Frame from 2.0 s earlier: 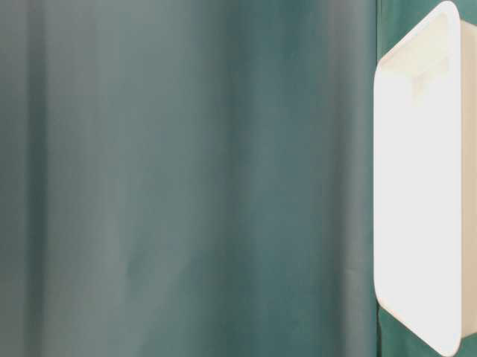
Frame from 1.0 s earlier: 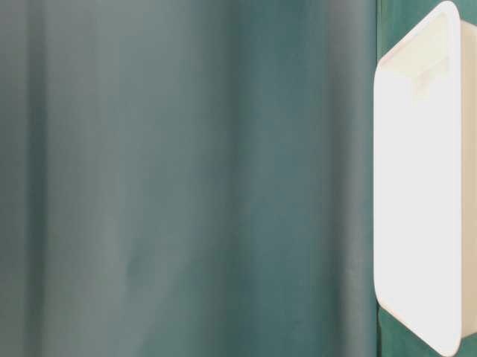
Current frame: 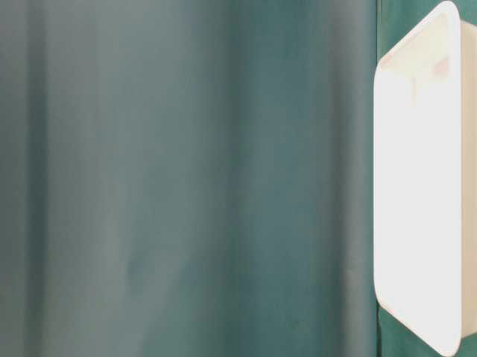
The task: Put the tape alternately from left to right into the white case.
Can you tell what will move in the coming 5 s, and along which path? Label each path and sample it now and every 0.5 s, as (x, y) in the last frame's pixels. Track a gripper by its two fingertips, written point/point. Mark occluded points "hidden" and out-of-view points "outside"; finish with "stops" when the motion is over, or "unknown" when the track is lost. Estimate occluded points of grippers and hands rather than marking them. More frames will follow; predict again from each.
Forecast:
robot's left gripper: outside outside outside (342, 334)/outside (366, 334)/outside stops
robot's right gripper: outside outside outside/(232, 8) (312, 2)/(303, 33) (350, 29)/(333, 55) (371, 23)/(349, 53) (404, 17)/(377, 51) outside/(446, 75) outside outside outside

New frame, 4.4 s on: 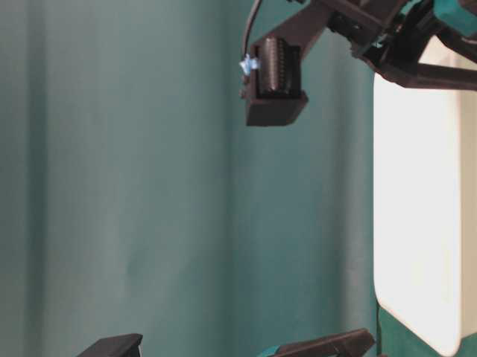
white tape roll: hidden hidden hidden (442, 101) (410, 108) (379, 114) (376, 112) (383, 107) (406, 112) (419, 116) (419, 116)
robot's right gripper: outside outside outside (449, 95)/(433, 104) (414, 111)/(400, 117) (366, 128)/(358, 125) (391, 121)/(383, 116) (398, 118)/(390, 113) (393, 135)/(373, 119) (391, 136)/(372, 120) (341, 134)/(323, 128)

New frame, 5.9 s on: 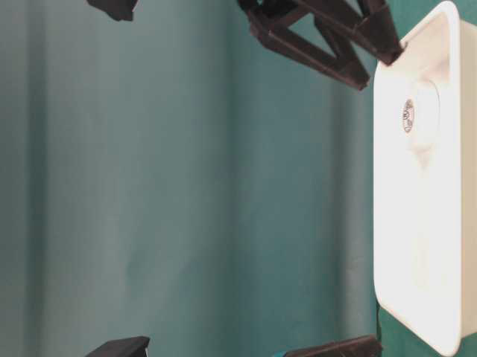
robot's left gripper: (374, 341)/outside (394, 350)/outside outside outside outside outside outside outside outside outside outside
robot's right gripper: (386, 60)/(364, 84) (390, 57)/(369, 82) (415, 58)/(387, 84) (417, 58)/(388, 84) (425, 56)/(395, 82) stops

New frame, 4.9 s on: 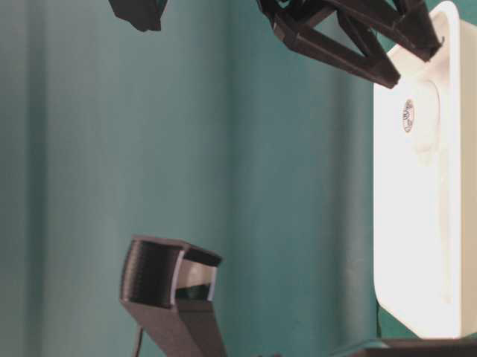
teal tape roll: hidden (439, 305) (393, 279) (413, 273) (421, 266) (441, 262) (445, 261) stops
robot's left gripper: outside (402, 294)/(403, 294) (375, 276)/(376, 276) (397, 270)/(399, 270) (401, 264)/(403, 263) (385, 264)/(416, 258) (382, 267)/(414, 263) (375, 288)/(416, 316) (360, 266)/(407, 313) (381, 281)/(437, 349) (387, 286)/(439, 351)

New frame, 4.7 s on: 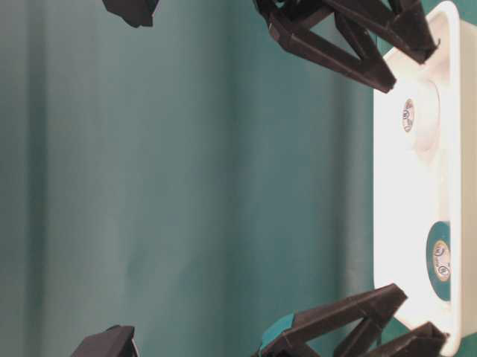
robot's right gripper: (422, 57)/(393, 85) (426, 53)/(397, 83) outside/(427, 57) outside/(449, 39) outside outside outside outside outside outside outside/(425, 1)

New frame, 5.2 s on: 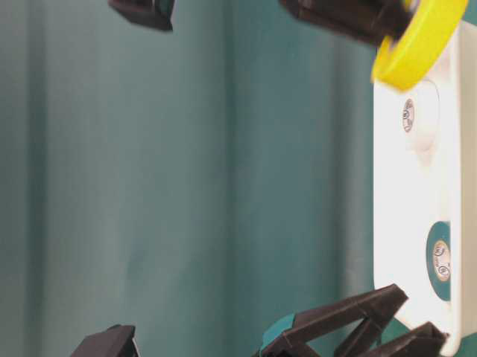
yellow tape roll: (421, 28) (397, 136) (420, 167) (419, 171) (432, 173) (441, 172) stops
robot's left gripper: (387, 286)/(439, 351) (386, 286)/(438, 350) (386, 286)/(437, 350) (386, 286)/(438, 350) (386, 286)/(438, 350) (386, 286)/(438, 350) (387, 286)/(438, 350) (387, 286)/(438, 350) (387, 286)/(438, 350) (401, 294)/(451, 350) outside
robot's right gripper: (407, 43)/(401, 46) (386, 146)/(379, 141) (411, 171)/(404, 164) (408, 178)/(402, 170) (415, 186)/(396, 164) (415, 186)/(397, 164) (389, 176)/(372, 161) (401, 134)/(379, 140) (427, 93)/(397, 118) (428, 93)/(398, 117) (431, 90)/(400, 115)

